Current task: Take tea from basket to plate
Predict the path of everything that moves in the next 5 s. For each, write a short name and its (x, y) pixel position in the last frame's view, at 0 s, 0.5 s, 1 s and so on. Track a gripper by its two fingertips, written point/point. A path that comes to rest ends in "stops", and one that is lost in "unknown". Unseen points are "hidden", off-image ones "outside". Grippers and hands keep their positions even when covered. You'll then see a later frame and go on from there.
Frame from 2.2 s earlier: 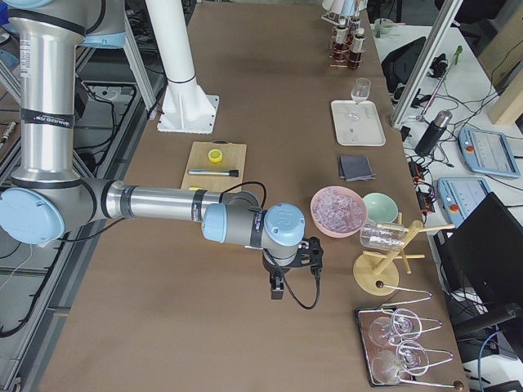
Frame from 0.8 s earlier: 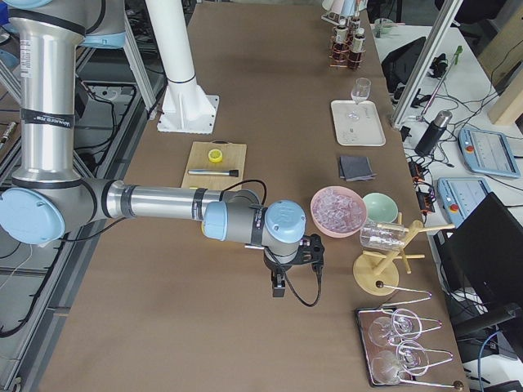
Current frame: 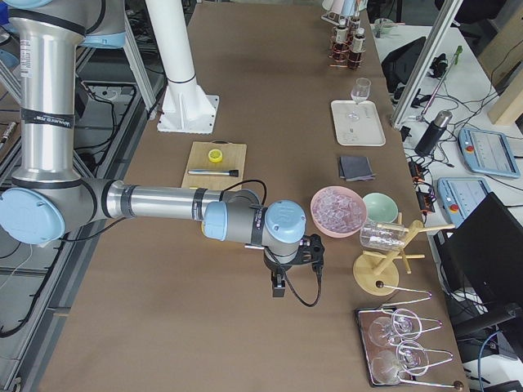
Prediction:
robot's right gripper: (276, 259)/(277, 289) (276, 259)/(277, 289) (277, 258)/(278, 288) (277, 258)/(278, 288) (277, 258)/(278, 289) (277, 258)/(278, 289) (277, 258)/(278, 289) (277, 258)/(278, 288) (281, 254)/(283, 284) (289, 245)/(291, 274) (296, 221)/(298, 248)

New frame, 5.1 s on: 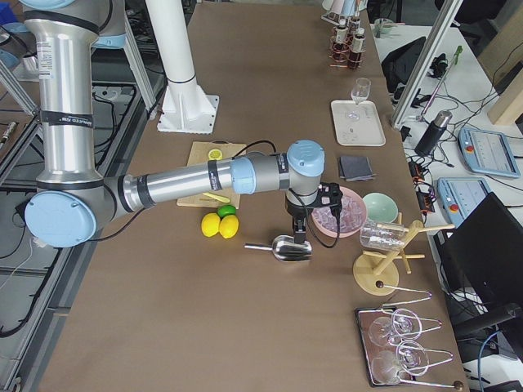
copper wire basket: (346, 48) (346, 48) (346, 48) (346, 48) (346, 46) (345, 39) (343, 33) (331, 41) (318, 51) (303, 68) (288, 85)
tea bottle with white cap: (356, 49) (356, 49) (356, 49) (356, 49) (356, 47) (356, 40) (355, 33) (344, 42) (332, 52) (316, 73) (300, 93)
tea bottle with white cap: (339, 41) (339, 41) (339, 41) (339, 41) (339, 39) (337, 31) (334, 25) (322, 34) (309, 45) (295, 63) (280, 82)
tea bottle with white cap: (352, 35) (352, 35) (352, 35) (352, 35) (352, 33) (349, 26) (345, 19) (333, 28) (322, 38) (311, 57) (301, 75)
robot's left gripper: outside outside outside outside/(348, 2) (361, 4)/(351, 6) (360, 0)/(355, 1) outside outside (327, 1)/(322, 2) (314, 24)/(309, 25) (301, 46)/(295, 47)
robot's right gripper: (296, 214)/(297, 240) (304, 186)/(305, 209) (306, 167)/(308, 187) (305, 167)/(311, 185) (304, 164)/(311, 182) (304, 163)/(310, 181) (304, 163)/(310, 181) (303, 164)/(310, 181) (303, 166)/(309, 183) (302, 168)/(308, 186) (301, 170)/(307, 188)

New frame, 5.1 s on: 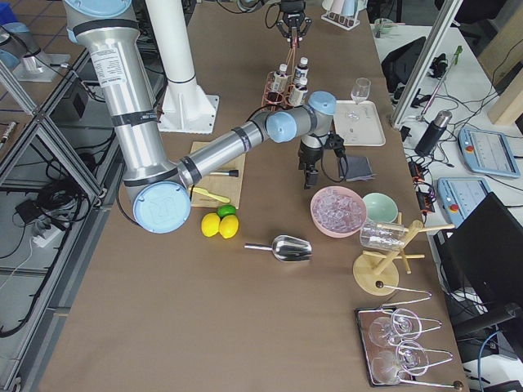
copper wire basket: (284, 89) (281, 99) (278, 109) stops
tea bottle with white cap: (297, 98) (292, 107) (289, 114) (289, 115) (290, 116) (290, 116) (290, 115) (291, 114) (291, 113) (292, 110) (300, 99)
tea bottle with white cap: (277, 87) (274, 94) (271, 100) stops
tea bottle with white cap: (299, 79) (295, 86) (292, 92) stops
robot's left gripper: (299, 50)/(293, 51) (293, 60)/(288, 61) (292, 64)/(287, 65) (295, 69)/(290, 69) (297, 67)/(292, 68) stops
robot's right gripper: (301, 170)/(306, 188) (301, 156)/(300, 175) (313, 127)/(307, 147) (321, 104)/(310, 120) (311, 97)/(301, 109) (302, 94)/(294, 104) (301, 90)/(293, 99) (301, 91)/(295, 98) (302, 91)/(295, 100) (300, 92)/(296, 98) (305, 81)/(300, 87)

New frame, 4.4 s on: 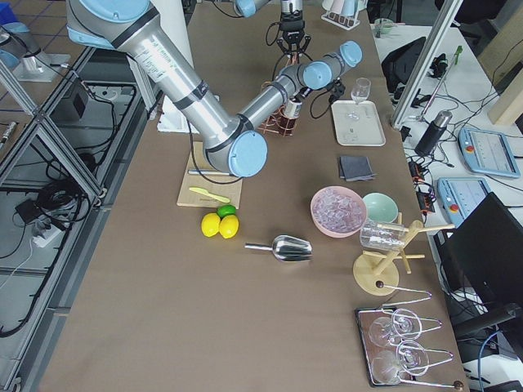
copper wire basket: (279, 111) (280, 111) (281, 110) (287, 107) (292, 101) (291, 89) (305, 67) (319, 45) (332, 33) (344, 33) (355, 32)
tea bottle with white cap: (291, 112) (299, 100) (307, 89) (330, 96) (350, 106) (353, 115) (353, 117) (354, 118) (353, 119) stops
tea bottle with white cap: (270, 101) (271, 101) (272, 100) (278, 96) (284, 90) (286, 77) (299, 57) (313, 38) (326, 27) (337, 27) (349, 28)
tea bottle with white cap: (291, 94) (292, 94) (292, 93) (299, 89) (304, 83) (304, 72) (315, 52) (325, 33) (337, 22) (350, 22) (362, 21)
robot's left gripper: (298, 66)/(293, 66) (299, 66)/(293, 67) (299, 67)/(293, 67) (300, 63)/(295, 63) (301, 52)/(296, 53) (307, 38)/(302, 39) (316, 3)/(311, 5) outside outside outside outside
robot's right gripper: (300, 92)/(296, 98) (304, 84)/(299, 90) (313, 61)/(308, 67) (343, 58)/(337, 63) (360, 80)/(355, 85) (362, 90)/(358, 96) (361, 90)/(358, 97) (362, 95)/(360, 102) stops

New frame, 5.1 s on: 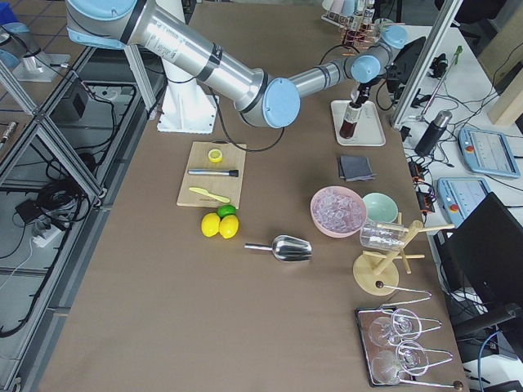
copper wire basket: (358, 32) (357, 36) (355, 40) (355, 43) (354, 46) stops
tea bottle with white cap: (351, 28) (350, 31) (349, 35) (348, 38) (347, 41) stops
tea bottle with white cap: (365, 21) (365, 25) (364, 28) (364, 31) (363, 34) stops
robot's left gripper: outside outside outside outside (368, 2)/(363, 3) (369, 2)/(363, 4) outside/(358, 2) outside outside outside outside
robot's right gripper: (359, 92)/(357, 103) (353, 82)/(351, 96) (334, 101)/(332, 117) (307, 148)/(308, 166) (279, 213)/(279, 237) (267, 253)/(263, 281) (266, 262)/(260, 291) (269, 261)/(263, 290) (275, 261)/(271, 290) (278, 263)/(274, 293) (279, 262)/(275, 291)

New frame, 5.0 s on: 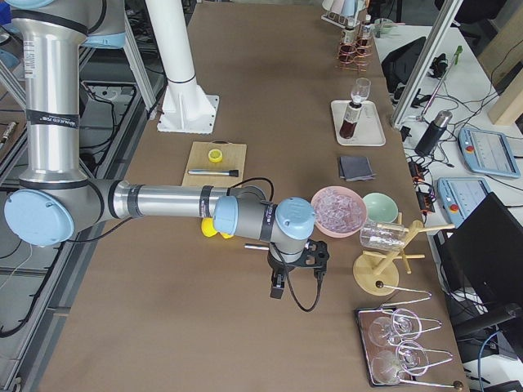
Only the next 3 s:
robot's left gripper: outside outside/(318, 2) outside outside stops

